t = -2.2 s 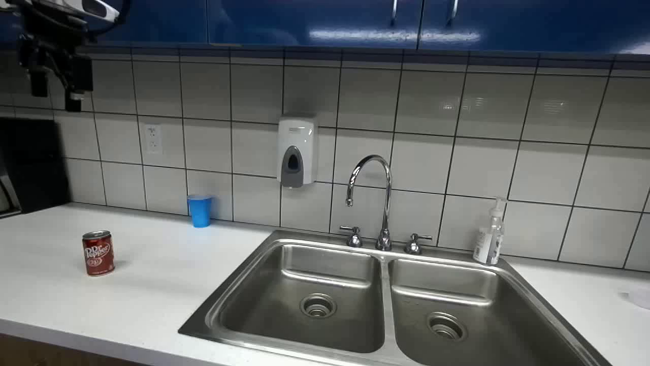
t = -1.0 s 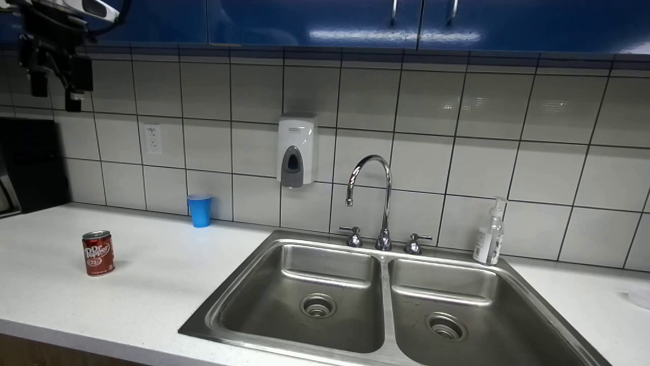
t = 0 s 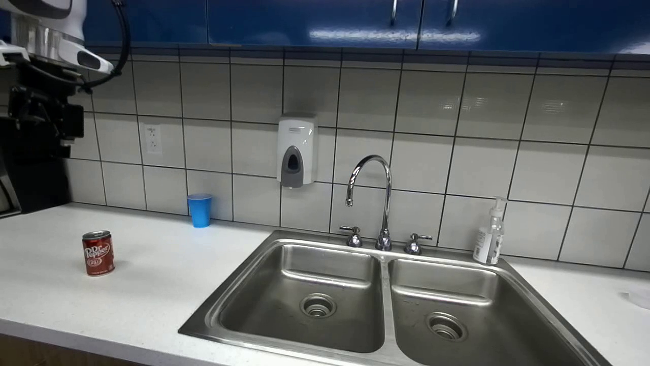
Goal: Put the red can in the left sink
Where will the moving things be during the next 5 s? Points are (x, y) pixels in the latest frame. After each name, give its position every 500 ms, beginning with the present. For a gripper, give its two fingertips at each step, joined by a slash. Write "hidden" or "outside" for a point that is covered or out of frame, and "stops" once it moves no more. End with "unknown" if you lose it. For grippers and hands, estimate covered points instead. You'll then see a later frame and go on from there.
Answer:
gripper: (64, 158)/(29, 146) (60, 200)/(24, 189) (74, 225)/(41, 215) (90, 235)/(56, 227) (104, 232)/(72, 225) (110, 235)/(79, 228) (113, 240)/(82, 233) (113, 244)/(82, 237) (108, 247)/(76, 241) (121, 249)/(89, 246) (122, 250)/(89, 246)

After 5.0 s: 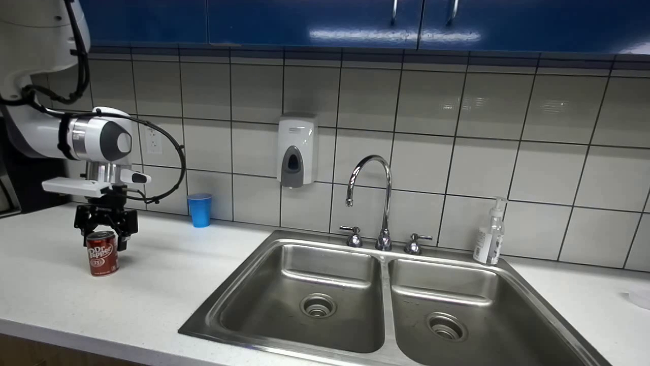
red Dr Pepper can: (103, 253) (103, 253) (105, 254) (112, 245) (122, 231) (150, 216) (183, 224) (230, 237) (271, 253) (293, 272) (302, 297)
gripper: (122, 250)/(89, 246) (121, 255)/(89, 252) (122, 256)/(89, 253) (117, 257)/(94, 255) (130, 239)/(109, 235) (160, 219)/(141, 215) (191, 230)/(173, 224) (244, 245)/(225, 237) (290, 262)/(268, 252) (309, 284)/(289, 272) (314, 307)/(295, 294)

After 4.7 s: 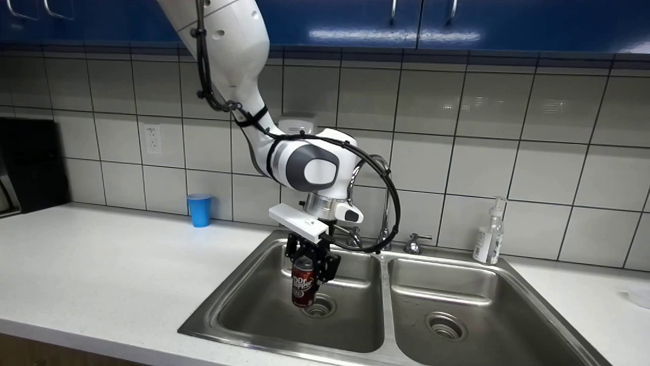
red Dr Pepper can: (304, 282) (300, 309) (297, 321) (298, 323) stops
gripper: (314, 292)/(294, 280) (310, 320)/(292, 307) (307, 333)/(289, 319) (307, 335)/(289, 322) (307, 339)/(289, 325) (309, 339)/(288, 323) (314, 333)/(288, 315) (308, 303)/(280, 287) (298, 260)/(267, 248) (273, 249)/(242, 236) (228, 259)/(197, 246)

